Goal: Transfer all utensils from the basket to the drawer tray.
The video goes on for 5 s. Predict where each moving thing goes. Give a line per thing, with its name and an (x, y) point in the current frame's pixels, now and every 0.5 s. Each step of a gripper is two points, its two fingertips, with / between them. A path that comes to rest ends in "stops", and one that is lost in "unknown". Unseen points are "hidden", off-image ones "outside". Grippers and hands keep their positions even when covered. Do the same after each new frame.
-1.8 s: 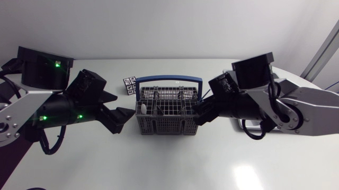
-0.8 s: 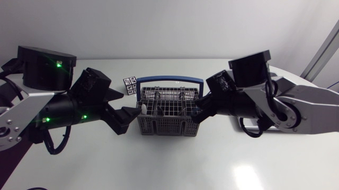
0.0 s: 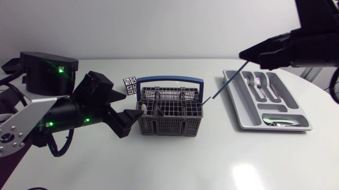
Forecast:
blue chopstick: (231, 79) (262, 96) (254, 102) (249, 105) (243, 108) (240, 110) stops
blue chopstick: (197, 110) (197, 110) (197, 110) (197, 110) (197, 110) (197, 110) (197, 110) (199, 107) (207, 99) (228, 97) (249, 95)
robot's left gripper: (126, 95)/(145, 113) (132, 96)/(150, 115) (133, 96)/(150, 115) (134, 96)/(151, 116) (137, 98)/(154, 117) (148, 103)/(165, 124) (160, 97)/(176, 118) (168, 96)/(184, 118) (169, 97)/(184, 118) (178, 102)/(188, 118) (185, 108)/(188, 113)
robot's right gripper: (241, 57)/(241, 57) (267, 78)/(267, 78) (255, 89)/(255, 89) (241, 86)/(245, 86) (227, 86)/(241, 83) (205, 104)/(218, 97) (202, 104)/(206, 102) (202, 103)/(203, 102) (215, 93)/(215, 92) (243, 86)/(243, 86) (279, 81)/(279, 81)

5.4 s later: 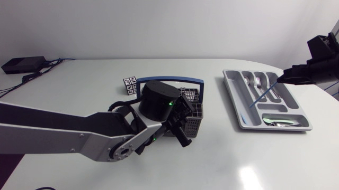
blue chopstick: (265, 93) (257, 97) (249, 101) (244, 106) stops
small metal spoon: hidden hidden hidden (170, 94) (174, 98) (177, 101) (178, 102) (179, 103) (196, 106) (244, 116) (274, 124)
robot's left gripper: (187, 108)/(187, 108) (187, 97)/(187, 97) (185, 79)/(185, 79) (172, 66)/(172, 66) (173, 79)/(173, 79) (173, 81)/(173, 81) (175, 82)/(175, 82) (174, 82)/(177, 83) (155, 53)/(175, 61) (149, 54)/(167, 71) (149, 74)/(160, 97)
robot's right gripper: (276, 82)/(276, 82) (262, 87)/(262, 87) (249, 87)/(249, 87) (236, 86)/(244, 86) (217, 81)/(234, 74) (183, 99)/(193, 90) (171, 107)/(178, 101) (174, 104)/(174, 104) (189, 110)/(189, 110) (238, 117)/(238, 117) (270, 128)/(270, 128)

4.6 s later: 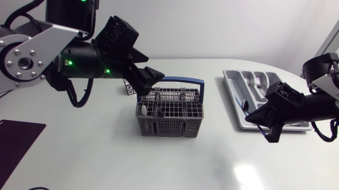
small metal spoon: (254, 118) (279, 126) (283, 121) (281, 123) (280, 123) hidden hidden hidden hidden hidden hidden
small metal spoon: (160, 117) (160, 117) (160, 117) (160, 117) (160, 117) hidden hidden (162, 114) (162, 108) (167, 91) (179, 89)
robot's left gripper: (148, 58)/(165, 77) (149, 79)/(159, 103) (150, 93)/(153, 120) (150, 93)/(149, 120) (155, 96)/(152, 121) (162, 98)/(158, 114) (165, 105)/(163, 111) (164, 107)/(163, 108) (160, 98)/(160, 99) (159, 76)/(159, 76) (168, 76)/(168, 76)
robot's right gripper: (246, 121)/(246, 121) (272, 131)/(272, 131) (278, 125)/(278, 125) (279, 126)/(278, 116) (260, 128)/(261, 107) (235, 132)/(237, 107) (224, 142)/(226, 116) (220, 145)/(221, 118) (217, 147)/(219, 118) (216, 142)/(223, 112) (199, 129)/(213, 101)

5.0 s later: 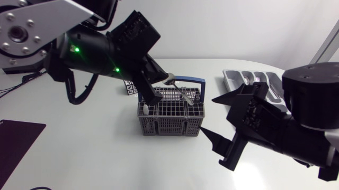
small metal spoon: (179, 89) (192, 100) (192, 102) (190, 105) (212, 110) (248, 116) (274, 119) (280, 120) stops
robot's left gripper: (168, 76)/(168, 76) (178, 87)/(178, 87) (179, 90)/(179, 90) (176, 89)/(182, 91) (144, 39)/(164, 42) (133, 77)/(148, 92) (126, 93)/(139, 107) (125, 99)/(138, 114) (124, 104)/(137, 119) stops
robot's right gripper: (199, 129)/(213, 101) (186, 112)/(198, 94) (185, 102)/(188, 97) (184, 101)/(185, 100) (201, 111)/(201, 111) (243, 119)/(243, 119) (275, 118)/(275, 118) (278, 122)/(277, 117) (255, 113)/(255, 100) (201, 116)/(204, 102) (161, 109)/(171, 100)

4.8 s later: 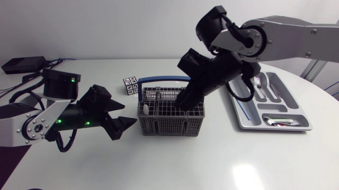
white plastic spoon: (147, 116) (147, 116) (147, 116) (147, 116) (145, 113) (144, 101) (195, 98) (254, 100) (286, 110) (284, 123) (284, 123)
robot's left gripper: (125, 106)/(138, 121) (125, 105)/(137, 120) (127, 110)/(138, 125) (130, 110)/(141, 126) (130, 111)/(141, 127) (131, 111)/(142, 128) (129, 112)/(141, 129) (128, 114)/(139, 131) (127, 112)/(138, 129) (125, 112)/(137, 129) (110, 102)/(125, 120)
robot's right gripper: (174, 108)/(182, 98) (150, 108)/(161, 102) (142, 110)/(153, 105) (144, 110)/(145, 110) (140, 106)/(140, 106) (141, 92)/(141, 92) (179, 70)/(179, 70) (264, 96)/(264, 96) (282, 108)/(282, 108) (264, 116)/(280, 111) (262, 94)/(287, 86)

